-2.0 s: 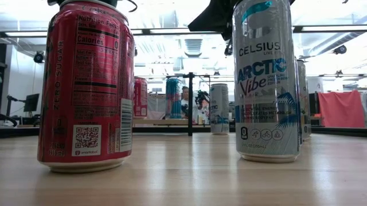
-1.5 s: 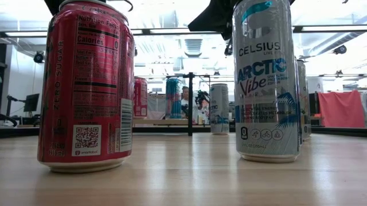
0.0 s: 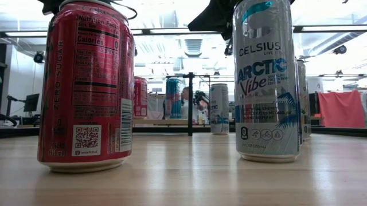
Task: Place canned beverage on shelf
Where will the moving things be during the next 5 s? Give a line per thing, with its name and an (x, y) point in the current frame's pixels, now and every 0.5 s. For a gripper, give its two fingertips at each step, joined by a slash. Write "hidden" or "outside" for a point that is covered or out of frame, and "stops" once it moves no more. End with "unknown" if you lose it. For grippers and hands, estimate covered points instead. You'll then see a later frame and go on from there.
robot's left gripper: (107, 80)/(107, 80) (111, 83)/(111, 83) (108, 79)/(108, 79) (103, 85)/(103, 85) (102, 92)/(102, 92) (118, 84)/(118, 84) (122, 92)/(122, 92) (123, 96)/(123, 96) (122, 86)/(122, 86) (134, 35)/(134, 35) (132, 17)/(132, 17)
robot's right gripper: (188, 29)/(188, 29) (188, 29)/(188, 29) (188, 29)/(188, 29) (188, 29)/(188, 29) (189, 30)/(189, 30) (189, 30)/(189, 30) (189, 30)/(189, 30) (189, 31)/(189, 31) (188, 30)/(188, 30) (182, 4)/(182, 4) outside

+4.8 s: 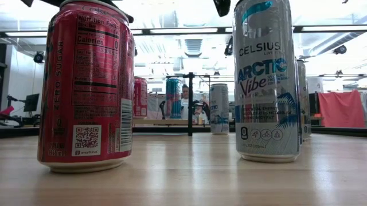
blue and silver Red Bull can: (284, 101) (284, 101) (284, 101) (284, 101) (284, 101) (284, 101) (284, 101) hidden (214, 66) (199, 62) (180, 58)
robot's left gripper: (133, 17)/(133, 17) (133, 9)/(133, 9) (131, 2)/(131, 2) (130, 6)/(130, 6) (130, 7)/(130, 7) (130, 8)/(130, 8) (130, 8)/(130, 8) (130, 8)/(130, 8) (130, 8)/(130, 8) (146, 9)/(146, 7) (158, 45)/(164, 47)
robot's right gripper: outside (177, 1)/(178, 1) (220, 38)/(220, 38) (250, 44)/(250, 44) (260, 39)/(269, 46) (264, 43)/(278, 51) (272, 56)/(287, 62) (269, 76)/(282, 80) (222, 51)/(234, 58) (181, 38)/(190, 44) (177, 40)/(186, 45)

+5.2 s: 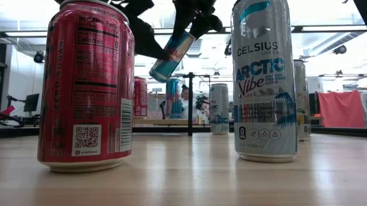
blue and silver Red Bull can: (172, 56) (168, 55) (166, 48) (142, 12) (130, 0) (132, 0) (134, 0) (135, 0) (140, 2) (152, 22) (166, 54)
robot's left gripper: (163, 52)/(170, 56) (168, 59)/(176, 65) (165, 55)/(172, 58) (147, 6)/outside (142, 1)/outside (144, 1)/outside outside (149, 2)/outside (145, 5)/outside (134, 0)/outside outside
robot's right gripper: (175, 39)/(185, 45) (172, 37)/(181, 43) (167, 22)/(179, 33) outside outside outside outside outside outside outside (157, 37)/(166, 43)

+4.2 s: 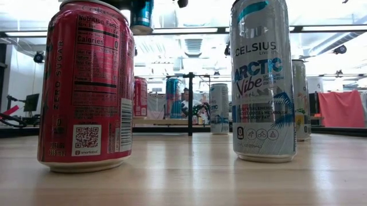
blue and silver Red Bull can: (143, 3) (157, 35) (165, 50) (163, 39) (160, 28) (157, 20) (153, 17) (151, 20) (150, 26) (150, 32) (152, 33)
robot's left gripper: (143, 3)/outside outside (107, 1)/outside outside (125, 17)/(128, 5) (146, 21)/(153, 10) (162, 27)/(174, 21) (161, 27)/(168, 23) (157, 36)/(164, 36) (155, 43)/(161, 44) (155, 42)/(162, 44)
robot's right gripper: outside outside/(159, 8) (160, 42)/(170, 49) (162, 29)/(173, 35) (156, 9)/(168, 18) outside outside outside outside/(157, 6) (149, 1)/(160, 12) (150, 5)/(159, 13)

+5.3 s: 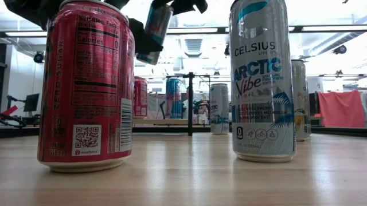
blue and silver Red Bull can: (154, 34) (166, 48) (167, 81) (167, 88) (167, 96) (167, 96) (167, 96) (167, 96) (167, 96) (170, 96) (171, 96)
robot's left gripper: (151, 40)/(162, 45) (133, 20)/(144, 25) outside (106, 5)/(117, 1) (106, 7)/(116, 4) (106, 7)/(117, 4) (106, 8)/(117, 5) stops
robot's right gripper: (156, 9)/(165, 16) (163, 27)/(171, 33) (162, 62)/(168, 64) (163, 75)/(171, 76) (160, 77)/(168, 78) (161, 78)/(169, 79) (160, 72)/(170, 74) (159, 60)/(166, 62) (165, 74)/(165, 74) (170, 76)/(170, 76) (170, 76)/(170, 76)

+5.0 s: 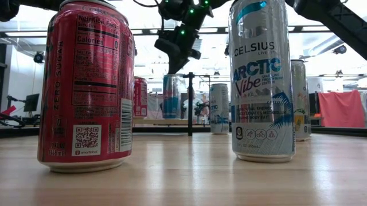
robot's right gripper: (170, 76)/(170, 76) (171, 76)/(171, 76) (171, 75)/(171, 75) (171, 74)/(171, 74) (172, 77)/(172, 77) (173, 79)/(173, 79) (175, 80)/(175, 80) (176, 80)/(176, 80) (171, 74)/(171, 74) stops

